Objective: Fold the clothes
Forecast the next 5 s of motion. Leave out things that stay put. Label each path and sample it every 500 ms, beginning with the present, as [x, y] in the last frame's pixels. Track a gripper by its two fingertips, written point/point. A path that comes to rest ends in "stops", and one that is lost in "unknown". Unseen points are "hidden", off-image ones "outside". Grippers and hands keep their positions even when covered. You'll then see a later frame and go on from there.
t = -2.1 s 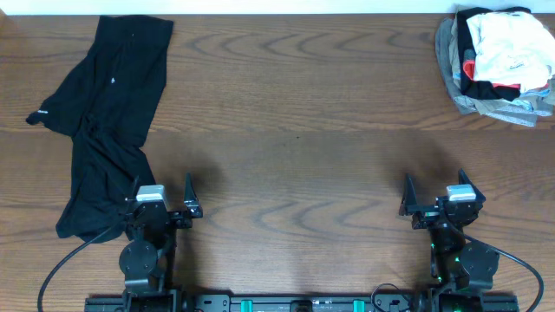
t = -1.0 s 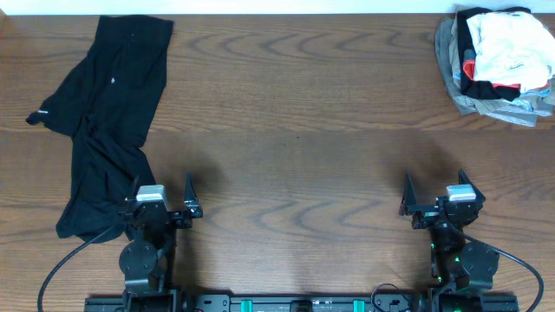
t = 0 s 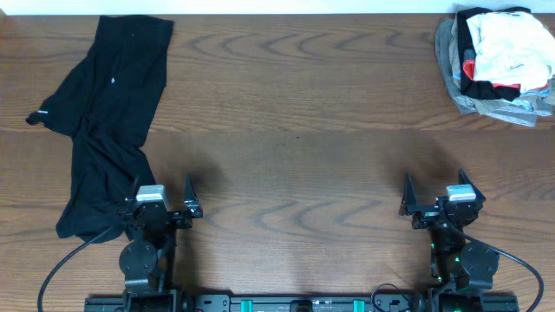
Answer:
robot's left gripper: [142, 178]/[188, 174] [142, 178]/[188, 174] [142, 178]/[188, 174] [142, 178]/[187, 174] [132, 173]/[180, 168] [131, 158]/[180, 151] [141, 127]/[189, 123] [148, 88]/[190, 86] [129, 85]/[161, 83] [138, 93]/[168, 92] [156, 93]/[157, 93]
robot's right gripper: [409, 175]/[458, 171] [409, 175]/[458, 171] [409, 175]/[458, 171] [409, 173]/[459, 167] [413, 168]/[466, 161] [414, 147]/[467, 136] [393, 87]/[433, 79] [384, 74]/[420, 71] [385, 79]/[418, 77] [379, 97]/[410, 96] [381, 97]/[407, 95]

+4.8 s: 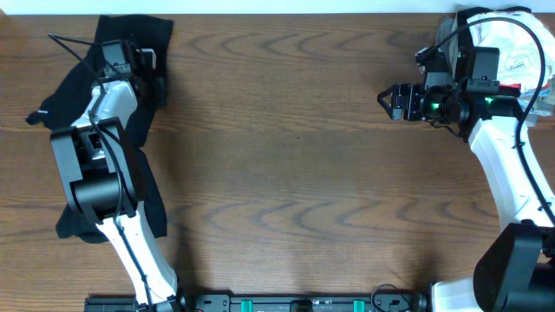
black t-shirt: [109, 127] [115, 124] [177, 127] [218, 128] [251, 120] [260, 120] stops
robot's left gripper: [150, 93]/[158, 93] [192, 89]/[193, 89] [296, 106]/[297, 106] [326, 101]/[327, 101] [363, 84]/[364, 84] [336, 88]/[369, 88] [224, 130]/[266, 129] [206, 197]/[243, 197] [205, 199]/[240, 202] [199, 198]/[223, 200] [206, 210]/[220, 211]
robot's right gripper: [380, 97]/[408, 96] [382, 95]/[407, 94] [382, 93]/[407, 92] [390, 91]/[415, 90] [426, 81]/[450, 85] [428, 83]/[451, 88] [422, 94]/[445, 101] [418, 96]/[442, 101] [411, 95]/[435, 100] stops

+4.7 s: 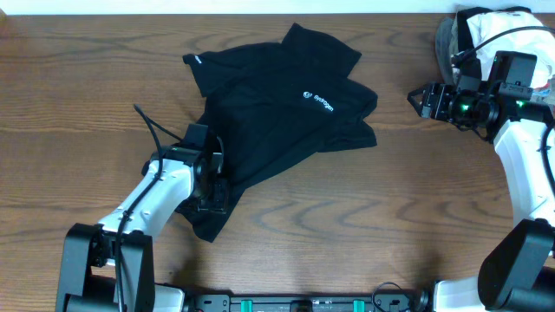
robot's left gripper: [199, 205]/[222, 207] [206, 210]/[220, 210] [203, 199]/[217, 200] [204, 197]/[217, 198] [202, 196]/[215, 197] [195, 192]/[211, 193] [196, 198]/[216, 200] [203, 200]/[221, 201] [211, 203]/[214, 203] [210, 197]/[211, 197] [206, 175]/[207, 175]
robot's right gripper: [411, 95]/[435, 100] [411, 95]/[435, 100] [411, 95]/[435, 100] [410, 95]/[434, 99] [407, 95]/[431, 99] [407, 96]/[431, 100] [407, 96]/[431, 100] [407, 96]/[431, 100] [407, 96]/[431, 100] [407, 96]/[431, 100] [393, 97]/[417, 98]

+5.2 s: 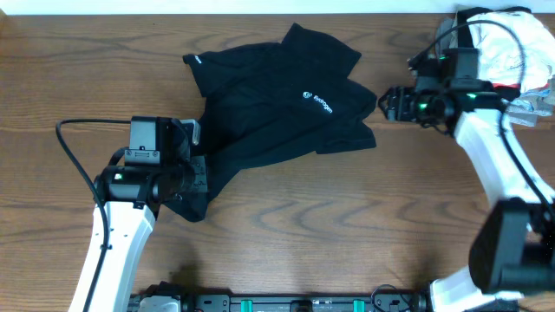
black t-shirt: [263, 115] [262, 116] [262, 118] [261, 119] [267, 115] [284, 116] [316, 139] [309, 168] [302, 197] [293, 176] [284, 139]
robot's left gripper: [205, 172]/[206, 171] [206, 170]/[207, 170] [202, 173]/[203, 173] [203, 176]/[204, 176] [197, 155]/[198, 155] [151, 110]/[152, 110] [101, 137]/[102, 136] [76, 166]/[78, 165] [56, 180]/[58, 180] [79, 146]/[80, 146] [129, 88]/[131, 88]
robot's right gripper: [381, 102]/[405, 103] [364, 124]/[386, 124] [356, 134]/[376, 132] [370, 144]/[371, 144] [394, 122]/[394, 122] [460, 54]/[460, 54] [524, 75]/[524, 75] outside outside [543, 95]/[543, 95] [478, 50]/[478, 50]

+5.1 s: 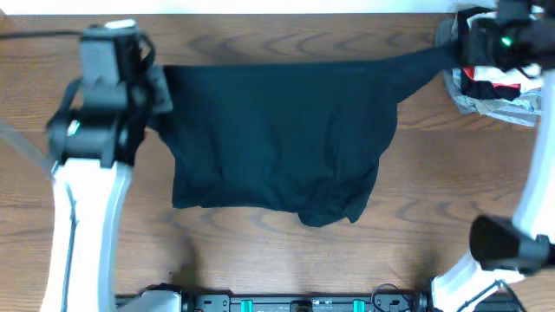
robot's left gripper: [138, 78]/[139, 78] [167, 44]/[168, 44] [184, 41]/[185, 41] [174, 47]/[202, 42] [164, 62]/[202, 60] [166, 84]/[203, 84] [151, 126]/[192, 122] [141, 165]/[185, 154] [157, 200]/[195, 186] [171, 198]/[194, 190] [181, 192]/[189, 190]
robot's right gripper: [463, 42]/[463, 42] [405, 23]/[405, 23] [380, 29]/[380, 29] [368, 31]/[377, 31] [358, 40]/[387, 40] [332, 53]/[332, 53] [339, 82]/[339, 81] [360, 99]/[373, 98] [347, 141]/[362, 139] [335, 176]/[346, 173] [329, 182]/[338, 180]

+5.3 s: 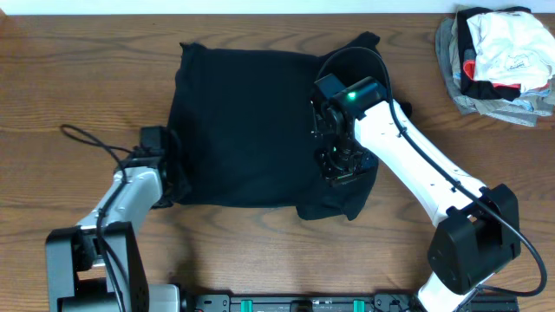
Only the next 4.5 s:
black t-shirt: [281, 127] [279, 128] [278, 128] [276, 126] [273, 119] [271, 113] [270, 111] [270, 111] [269, 111] [275, 114]
robot's left gripper: [166, 195]/[172, 192] [158, 195]/[163, 192] [158, 195]/[163, 192] [158, 195]/[163, 192] [158, 195]/[163, 192] [157, 194]/[163, 191] [157, 194]/[163, 191] [157, 194]/[163, 191] [157, 193]/[163, 190] [155, 206]/[160, 204]
robot's right gripper: [332, 186]/[341, 183] [335, 210]/[350, 206] [334, 221]/[354, 216] [343, 193]/[343, 193] [326, 132]/[326, 132] [311, 135]/[333, 130] [294, 151]/[313, 142] [295, 148]/[314, 139] [310, 147]/[310, 147] [363, 145]/[363, 145]

